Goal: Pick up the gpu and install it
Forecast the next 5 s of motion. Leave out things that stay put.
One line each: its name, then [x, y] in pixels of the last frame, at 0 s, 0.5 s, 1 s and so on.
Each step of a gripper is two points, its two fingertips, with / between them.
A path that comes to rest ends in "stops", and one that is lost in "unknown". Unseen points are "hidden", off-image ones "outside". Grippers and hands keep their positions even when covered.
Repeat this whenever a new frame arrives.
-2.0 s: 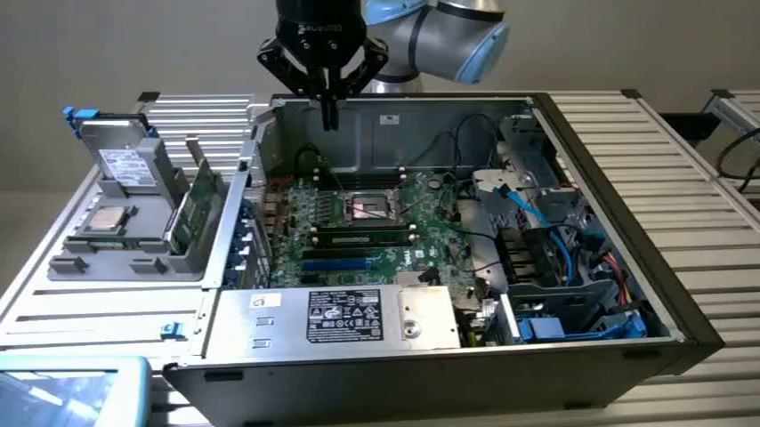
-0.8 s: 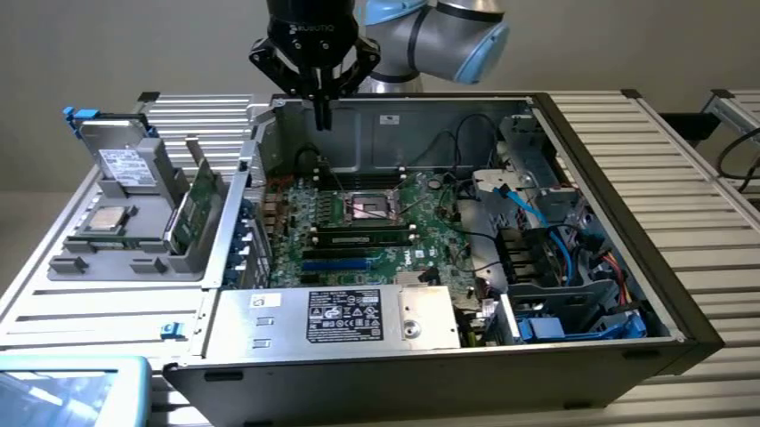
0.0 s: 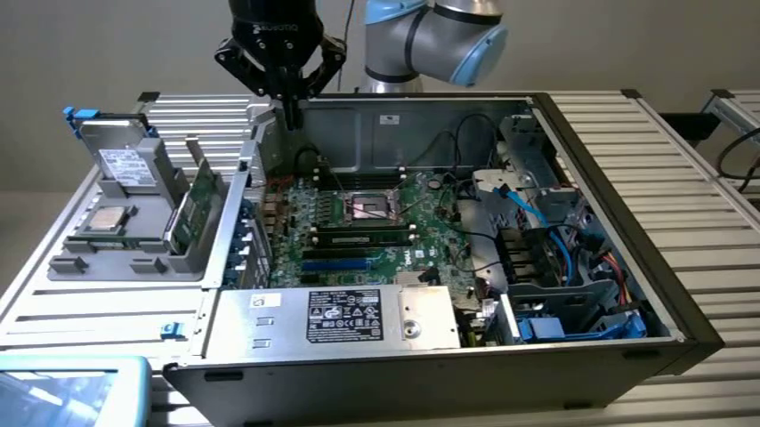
gripper: [297, 124]/[296, 124] [277, 123]/[276, 123] [258, 123]/[256, 123] [238, 123]/[236, 123] [218, 123]/[217, 123] [199, 124]/[197, 124] [180, 127]/[179, 127] [163, 132]/[162, 132] [157, 138]/[155, 138] stops

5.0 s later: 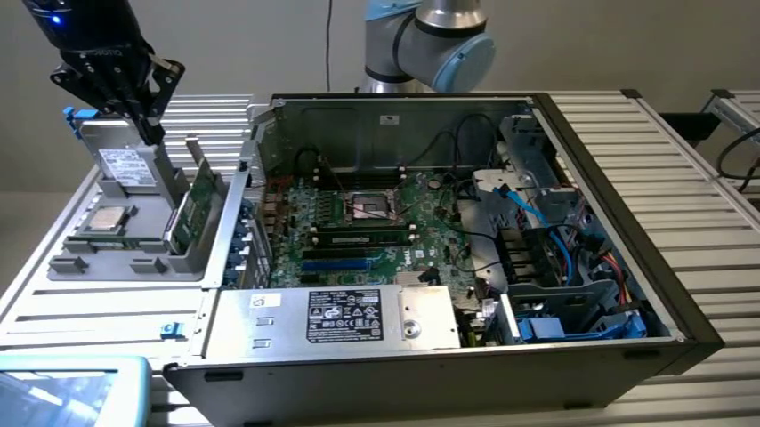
gripper: [156, 139]/[155, 139] [156, 139]/[155, 139] [162, 140]/[149, 139] [170, 141]/[142, 141] [171, 145]/[138, 146] [169, 151]/[137, 152] [172, 157]/[140, 157] [174, 158]/[142, 158] [175, 164]/[144, 164] [176, 167]/[145, 167] [177, 172]/[146, 172]

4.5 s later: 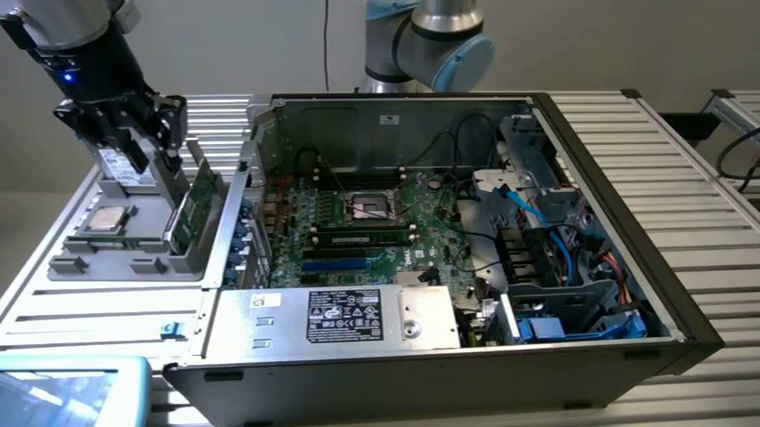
gripper: [176, 167]/[145, 167] [177, 172]/[146, 172] [179, 177]/[149, 178] [183, 181]/[153, 182] [185, 186]/[156, 187] [187, 191]/[158, 191] [188, 196]/[159, 196] [188, 198]/[160, 198] [191, 200]/[163, 201] [194, 202]/[166, 203] [197, 205]/[169, 205]

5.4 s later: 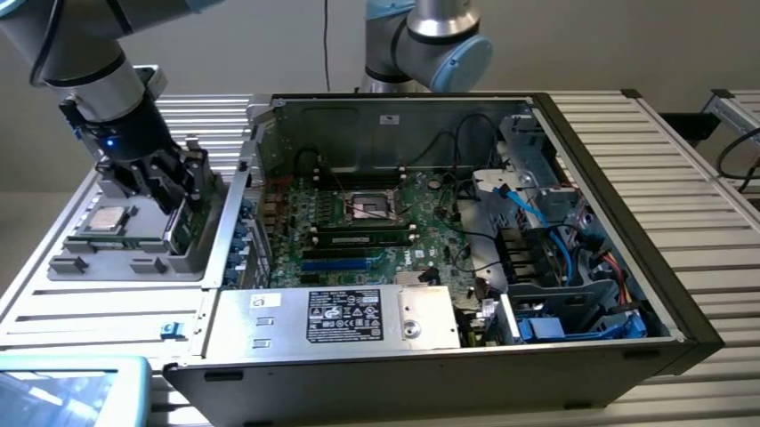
green graphics card: [191, 208] [191, 208] [191, 208] [191, 208] [191, 208] [191, 208] [191, 208] [191, 208] [188, 203] [185, 198] [182, 193]
gripper: [199, 208]/[172, 209] [201, 211]/[174, 212] [202, 214]/[176, 214] [203, 214]/[177, 215] [204, 215]/[178, 216] [205, 215]/[179, 216] [206, 216]/[180, 216] [205, 216]/[181, 217] [200, 217]/[187, 217] [199, 215]/[186, 215] [194, 204]/[181, 205]

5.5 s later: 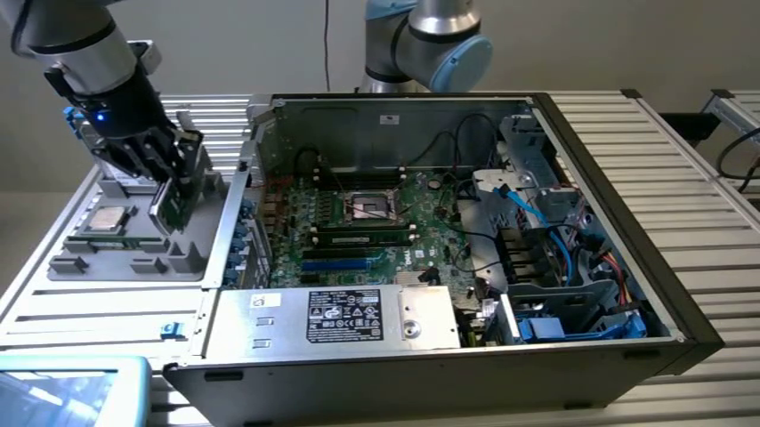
green graphics card: [178, 187] [172, 176] [166, 164] [161, 152] [156, 141] [152, 131] [148, 120] [152, 110] [161, 99] [171, 89] [184, 83]
gripper: [189, 193]/[175, 193] [183, 181]/[169, 182] [177, 168]/[162, 169] [171, 156]/[156, 157] [165, 148]/[150, 149] [159, 140]/[144, 140] [157, 129]/[141, 129] [158, 113]/[142, 112] [167, 98]/[150, 98] [182, 92]/[165, 92] [197, 87]/[179, 86]

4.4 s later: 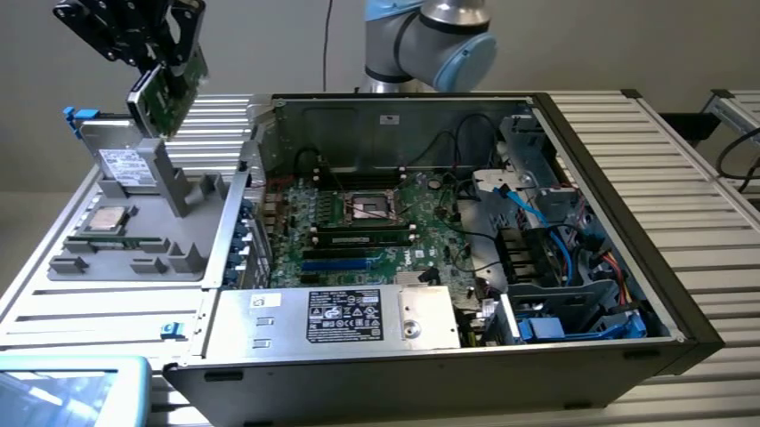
green graphics card: [169, 90] [182, 84] [194, 79] [210, 74] [225, 73] [244, 72] [265, 72] [287, 72] [311, 72] [333, 72] [350, 72]
gripper: [179, 93]/[162, 93] [194, 88]/[176, 88] [206, 81]/[188, 81] [220, 75]/[202, 74] [236, 73]/[217, 72] [255, 72]/[236, 71] [276, 72]/[257, 71] [297, 72]/[278, 71] [318, 72]/[300, 72] [339, 73]/[321, 72] [360, 73]/[342, 72]

